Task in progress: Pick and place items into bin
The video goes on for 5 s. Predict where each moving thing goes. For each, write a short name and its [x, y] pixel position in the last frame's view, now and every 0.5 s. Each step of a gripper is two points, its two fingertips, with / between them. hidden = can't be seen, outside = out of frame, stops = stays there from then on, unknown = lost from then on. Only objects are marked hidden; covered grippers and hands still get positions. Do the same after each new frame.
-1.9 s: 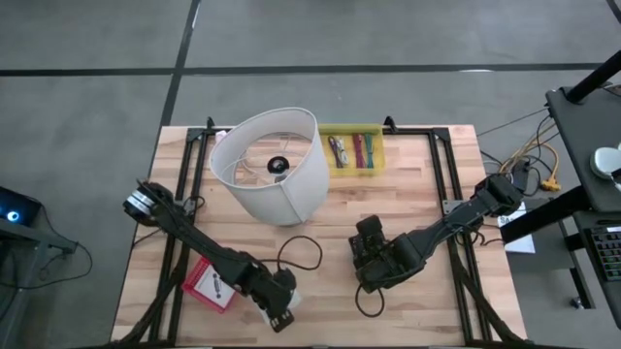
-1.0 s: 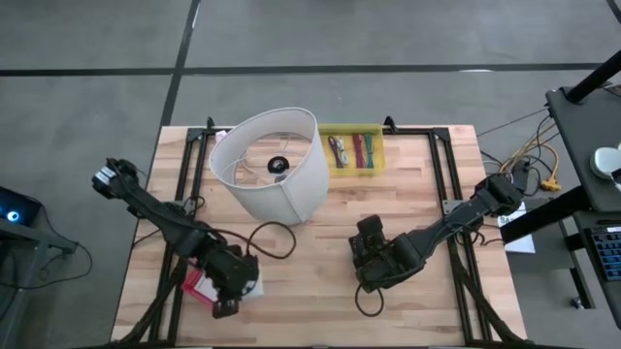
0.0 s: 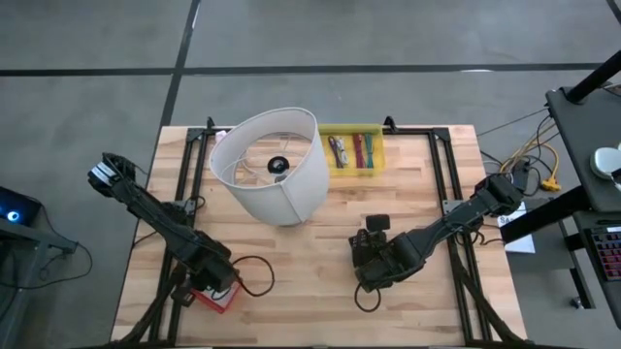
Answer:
robot's left gripper: [205, 291]/[205, 291] [206, 293]/[206, 293] [213, 290]/[206, 299] [242, 277]/[242, 278] [219, 227]/[219, 227] [212, 206]/[212, 206] [211, 237]/[211, 237] [233, 230]/[233, 230] [241, 206]/[241, 206] [240, 200]/[240, 200] [238, 193]/[238, 193]
robot's right gripper: [367, 248]/[367, 244] [367, 248]/[367, 244] [367, 248]/[367, 244] [367, 248]/[367, 244] [367, 248]/[367, 244] [363, 246]/[364, 243] [360, 244]/[361, 241] [357, 246]/[358, 242] [355, 242]/[356, 239] [327, 243]/[327, 243] [366, 214]/[366, 214]

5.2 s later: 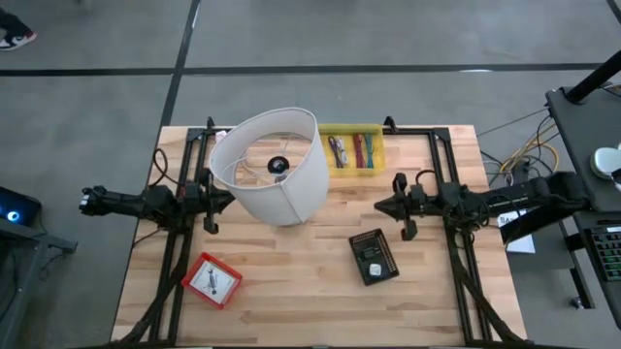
robot's left gripper: [238, 193]/[238, 193] [238, 194]/[238, 194] [239, 197]/[239, 197] [241, 212]/[241, 212] stops
robot's right gripper: [372, 206]/[372, 206] [385, 206]/[385, 206] [395, 205]/[395, 205] stops

